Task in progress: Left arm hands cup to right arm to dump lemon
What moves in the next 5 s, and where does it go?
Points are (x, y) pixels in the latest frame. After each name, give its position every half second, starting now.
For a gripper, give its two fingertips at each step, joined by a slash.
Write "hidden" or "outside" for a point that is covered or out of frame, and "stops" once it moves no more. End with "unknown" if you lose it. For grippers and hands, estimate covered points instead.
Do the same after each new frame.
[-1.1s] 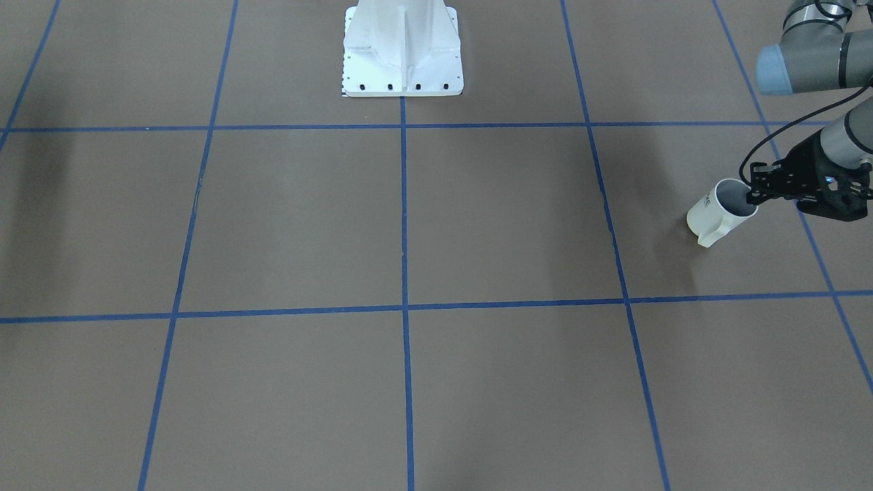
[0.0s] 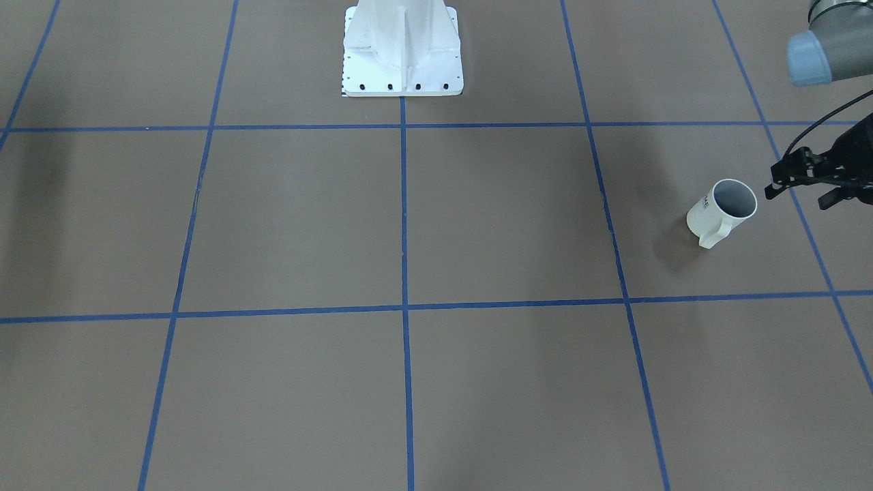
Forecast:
robot's left gripper: (821, 205)/(771, 195) outside/(838, 200) outside/(860, 200) outside/(859, 196) outside/(861, 188) outside/(864, 180) outside/(859, 179) stops

